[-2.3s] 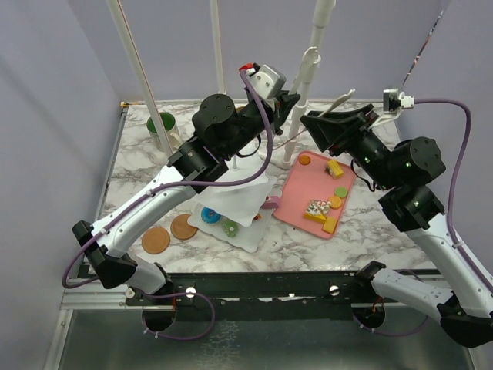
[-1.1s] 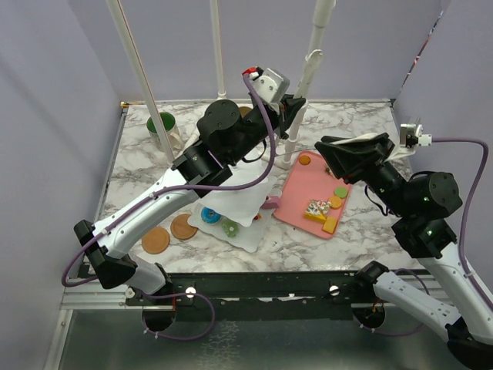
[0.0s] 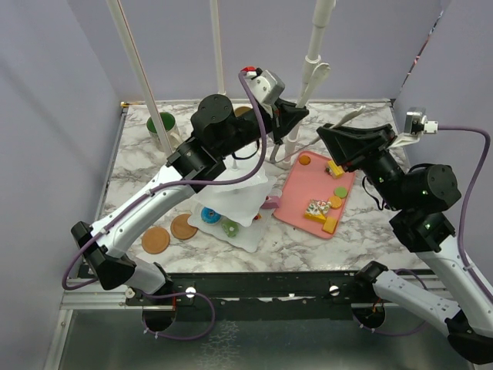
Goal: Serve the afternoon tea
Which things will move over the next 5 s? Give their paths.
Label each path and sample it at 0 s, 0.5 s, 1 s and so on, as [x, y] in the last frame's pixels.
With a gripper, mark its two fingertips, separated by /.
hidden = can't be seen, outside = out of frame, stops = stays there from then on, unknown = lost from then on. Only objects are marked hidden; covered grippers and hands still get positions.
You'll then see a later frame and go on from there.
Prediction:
white paw-tipped tongs: [310, 116] [315, 121] [316, 119] [311, 113] [307, 108] [310, 103] [317, 113] [318, 111] [327, 112] [327, 114] [305, 116]
robot's left gripper: [308, 110]/[309, 110] [314, 119]/[314, 119] [312, 114]/[312, 115] [304, 105]/[305, 106] [296, 99]/[297, 100] [302, 98]/[303, 98] [315, 118]/[316, 119] [313, 114]/[315, 117] [295, 101]/[313, 132] [290, 98]/[304, 139] [308, 116]/[316, 145]
robot's right gripper: [322, 124]/[326, 122] [329, 127]/[333, 127] [338, 127]/[341, 129] [328, 120]/[330, 120] [307, 128]/[326, 120] [291, 153]/[302, 135] [303, 170]/[303, 156] [291, 157]/[291, 157] [299, 149]/[299, 149] [293, 152]/[293, 152] [279, 159]/[279, 159]

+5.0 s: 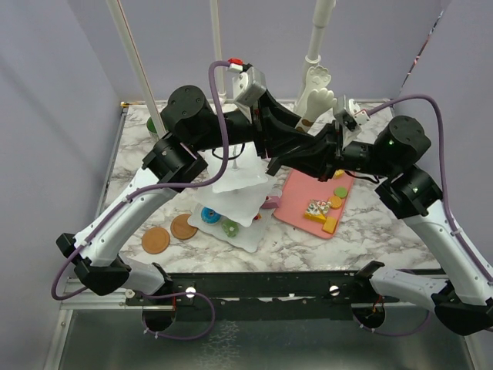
white paw-tipped tongs: [303, 116] [301, 113] [287, 119] [288, 130] [297, 127] [303, 125] [310, 123] [315, 127] [307, 125] [293, 145] [300, 157]
robot's left gripper: [311, 123]/[314, 136] [313, 129]/[313, 130] [297, 142]/[298, 143] [296, 158]/[296, 158] [301, 150]/[301, 150] [302, 142]/[302, 142] [300, 133]/[300, 133] [285, 95]/[293, 124] [269, 86]/[279, 133] [297, 148]/[282, 174] [304, 176]/[276, 180]
robot's right gripper: [279, 159]/[279, 159] [286, 160]/[290, 143] [292, 141]/[302, 121] [267, 130]/[270, 114] [282, 121]/[282, 121] [288, 123]/[288, 122] [295, 120]/[295, 120] [294, 109]/[294, 109] [296, 118]/[296, 118] [294, 134]/[294, 134] [310, 149]/[311, 149]

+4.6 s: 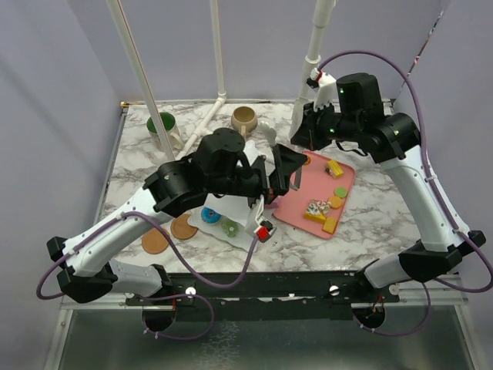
white paw-tipped tongs: [290, 149] [302, 160] [304, 164] [310, 164] [326, 138] [321, 123] [310, 113] [309, 113] [310, 114] [313, 116] [313, 118]
robot's left gripper: [306, 160]/[287, 181] [302, 171]/[274, 175] [299, 159]/[287, 162] [300, 157]/[293, 159] [307, 143]/[306, 150] [289, 119]/[294, 126] [292, 126]/[296, 135] [288, 128]/[292, 136] [290, 126]/[295, 135] [293, 129]/[298, 137] [294, 128]/[298, 137]
robot's right gripper: [294, 140]/[294, 139] [311, 151]/[311, 151] [308, 158]/[308, 158] [299, 153]/[322, 142] [337, 131]/[364, 114] [343, 131]/[369, 109] [305, 125]/[328, 98] [295, 136]/[308, 101] [291, 138]/[302, 105] [291, 138]/[304, 103] [287, 135]/[296, 101]

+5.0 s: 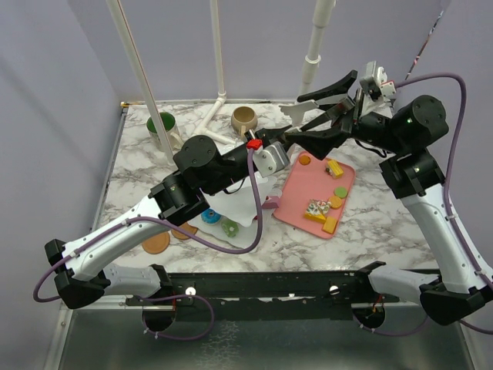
white paw-tipped tongs: [313, 118] [310, 117] [309, 122] [318, 127] [326, 144] [327, 160] [332, 159] stops
robot's left gripper: [294, 128]/[298, 137] [294, 127]/[298, 136] [295, 128]/[300, 140] [288, 113]/[307, 152] [256, 86]/[287, 121] [202, 68]/[239, 87] [179, 98]/[211, 110] [181, 116]/[212, 127] [179, 115]/[210, 126] stops
robot's right gripper: [287, 135]/[296, 101] [285, 130]/[291, 107] [289, 133]/[294, 118] [295, 128]/[302, 117] [308, 149]/[320, 142] [312, 163]/[326, 159] [320, 155]/[334, 155] [329, 150]/[344, 151] [332, 151]/[349, 153] [328, 152]/[346, 154] [330, 150]/[343, 152]

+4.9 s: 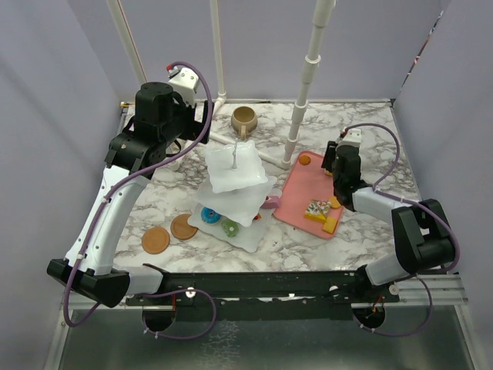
white paw-tipped tongs: [336, 158] [329, 152] [305, 159] [292, 165] [288, 169] [297, 170] [310, 170] [321, 176] [330, 191] [332, 194] [329, 196]
small yellow cake block: [332, 170] [313, 161] [283, 169] [270, 176] [263, 182] stops
robot's right gripper: [330, 153]/[342, 154] [323, 145]/[334, 145] [287, 160]/[296, 158] [273, 160]/[281, 158] [269, 166]/[278, 163] [268, 167]/[280, 162] [282, 162]/[295, 156] [308, 175]/[324, 174] [318, 189]/[335, 191] [321, 194]/[337, 197] [318, 195]/[334, 198]

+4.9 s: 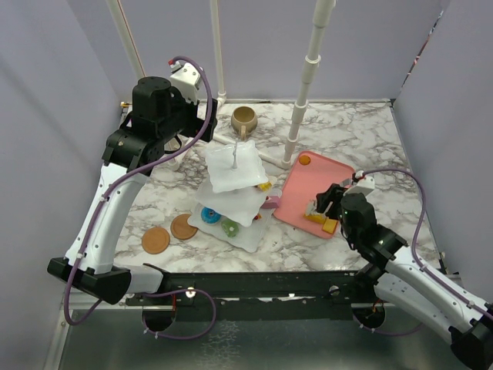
white paw-tipped tongs: [330, 196] [323, 196] [321, 195] [317, 197] [316, 200] [314, 187] [298, 186] [281, 184] [270, 185] stops
yellow cake wedge with toppings: [317, 211] [311, 213] [309, 212] [307, 214] [303, 216] [298, 203] [281, 200] [264, 197] [252, 196] stops
robot's right gripper: [319, 195]/[336, 198] [312, 192]/[327, 195] [311, 190]/[328, 191] [305, 196]/[322, 195] [306, 199]/[318, 199] [303, 189]/[315, 188] [279, 187]/[290, 182] [263, 186]/[273, 180] [257, 188]/[267, 181] stops

